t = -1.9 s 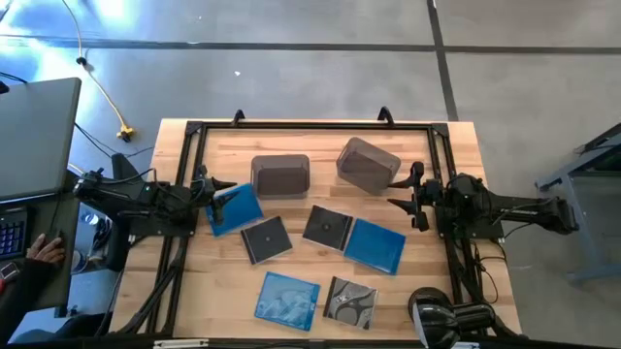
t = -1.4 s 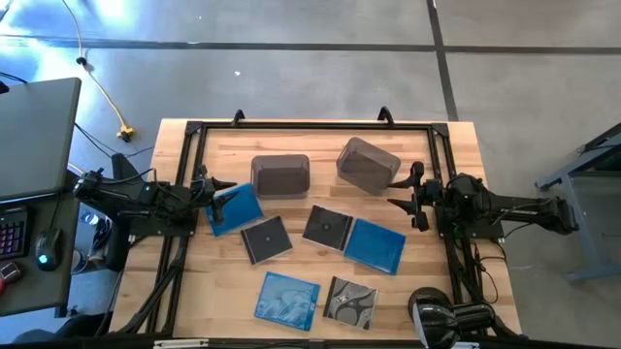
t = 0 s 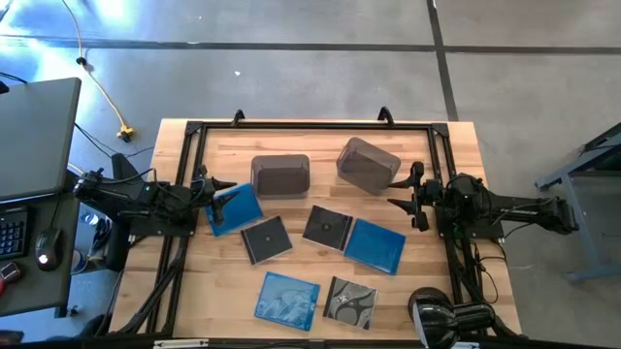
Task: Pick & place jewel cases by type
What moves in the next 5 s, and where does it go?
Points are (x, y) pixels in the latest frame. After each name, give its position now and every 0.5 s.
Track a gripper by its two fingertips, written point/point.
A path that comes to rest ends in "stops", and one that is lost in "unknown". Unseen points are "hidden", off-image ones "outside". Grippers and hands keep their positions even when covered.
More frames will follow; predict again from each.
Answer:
robot's left gripper: (237, 184)/(240, 191) (237, 184)/(240, 191) (237, 184)/(240, 191) (237, 184)/(240, 191) (237, 184)/(240, 191) (237, 184)/(240, 191) (237, 184)/(239, 191) (237, 184)/(239, 191) (237, 184)/(239, 191) (238, 176)/(240, 183) (244, 202)/(243, 209)

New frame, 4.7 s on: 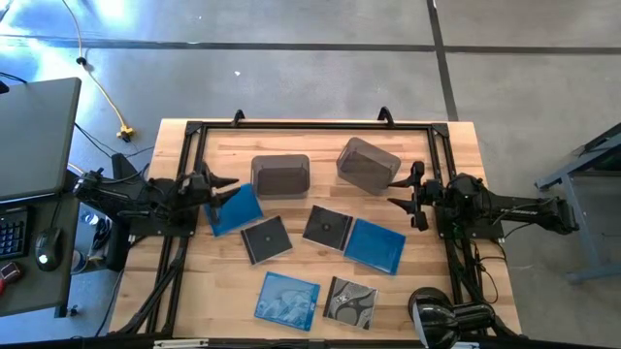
robot's left gripper: (240, 182)/(242, 190) (251, 199)/(251, 206) (258, 215)/(259, 221) (268, 209)/(269, 217) (269, 209)/(270, 217) (257, 215)/(258, 222) (243, 233)/(244, 240) (237, 247)/(239, 254) (240, 245)/(243, 252) (245, 243)/(247, 250) (247, 239)/(250, 250)
robot's right gripper: (387, 198)/(387, 186) (395, 179)/(396, 168) (392, 183)/(393, 172) (368, 194)/(369, 184) (336, 204)/(337, 193) (305, 241)/(303, 229) (295, 246)/(294, 235) (294, 231)/(293, 220) stops

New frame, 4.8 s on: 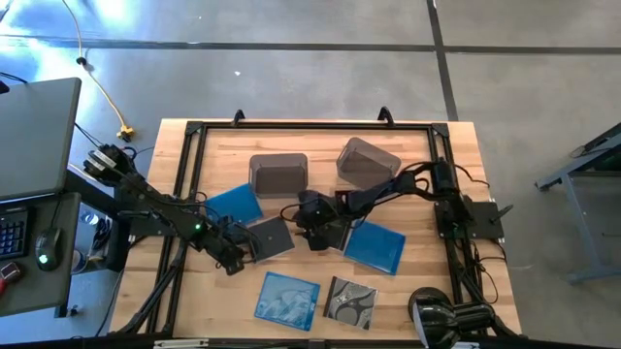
black CD jewel case: (268, 239) (270, 238) (272, 237) (274, 236) (277, 235) (279, 233) (279, 238) (285, 236) (290, 235) stops
blue disc case: (375, 246) (375, 246) (375, 246) (375, 246) (375, 246) (376, 246) (379, 247) (384, 247) stops
robot's left gripper: (247, 241)/(249, 252) (246, 244)/(252, 252) (250, 251)/(259, 255) (249, 244)/(258, 247) (254, 236)/(263, 241) (257, 233)/(265, 239) (260, 236)/(266, 244) (268, 233)/(274, 242) (273, 229)/(278, 239) (280, 223)/(280, 236) (281, 223)/(278, 237)
robot's right gripper: (294, 232)/(292, 218) (298, 239)/(294, 226) (299, 242)/(295, 229) (297, 238)/(294, 225) (298, 237)/(294, 224) (306, 235)/(304, 223) (304, 244)/(300, 231) (310, 244)/(306, 231) stops

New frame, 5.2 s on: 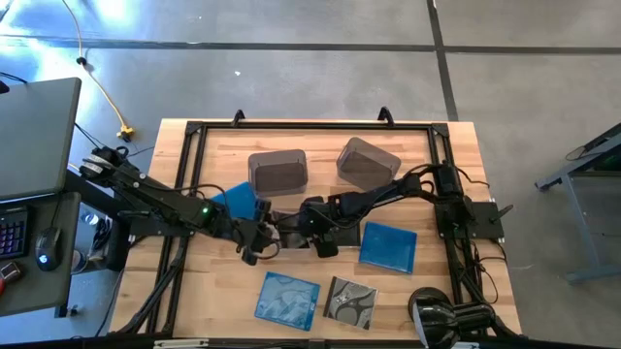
black CD jewel case: (290, 232) (295, 230) (297, 229) (298, 229) (299, 227) (300, 226) (300, 226) (300, 226) (299, 227) (286, 243) (290, 254)
robot's left gripper: (285, 222)/(282, 235) (290, 222)/(286, 235) (292, 221)/(288, 233) (294, 224)/(287, 234) (297, 221)/(290, 231) (298, 221)/(291, 230) (299, 220)/(292, 230) (296, 220)/(290, 231) (294, 225)/(289, 233) (279, 237)/(273, 245) (281, 231)/(276, 238)

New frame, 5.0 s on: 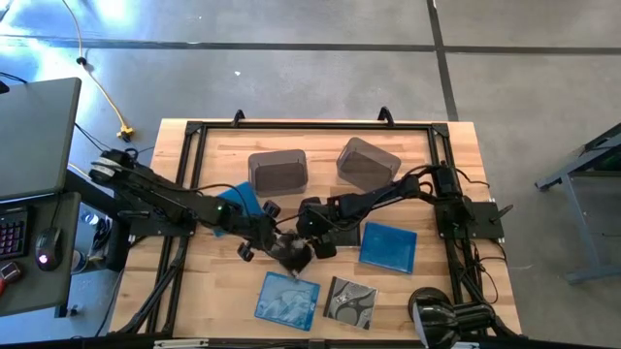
robot's left gripper: (281, 231)/(276, 238) (281, 238)/(279, 242) (274, 252)/(267, 266) (273, 259)/(268, 272) (270, 257)/(265, 270) (268, 265)/(263, 277) (269, 259)/(265, 270) (275, 249)/(271, 259) (276, 251)/(274, 257) (276, 249)/(275, 252) (280, 254)/(279, 255)
robot's right gripper: (307, 243)/(303, 230) (306, 243)/(302, 230) (306, 244)/(302, 231) (304, 245)/(301, 231) (305, 245)/(301, 231) (304, 245)/(301, 231) (303, 245)/(300, 231) (303, 250)/(299, 236) (304, 247)/(300, 233) (306, 243)/(303, 229) (311, 227)/(308, 212)

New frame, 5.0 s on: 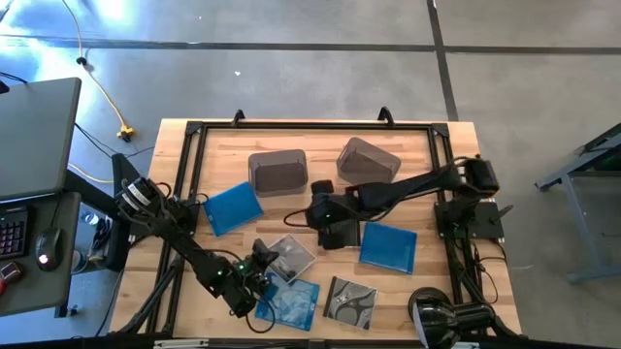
black CD jewel case: (289, 259) (289, 240) (273, 187) (272, 182) (278, 186) (280, 188) (282, 192) stops
translucent grey plastic bin: (278, 173) (278, 173) (278, 173) (278, 173) (284, 184) stops
robot's left gripper: (279, 254)/(279, 255) (280, 237)/(280, 238) (267, 183)/(266, 184) (266, 177)/(265, 178) (273, 178)/(272, 180) (275, 179)/(272, 186) (277, 188)/(273, 197) (278, 224)/(276, 235) (260, 226)/(261, 237) (246, 221)/(251, 231) (274, 240)/(275, 251)
robot's right gripper: (311, 227)/(308, 211) (322, 223)/(320, 205) (328, 230)/(325, 211) (328, 229)/(325, 211) (328, 229)/(325, 211) (328, 229)/(325, 211) (329, 230)/(326, 211) (337, 241)/(334, 223) (344, 252)/(343, 235) (340, 245)/(340, 229) (335, 249)/(334, 234)

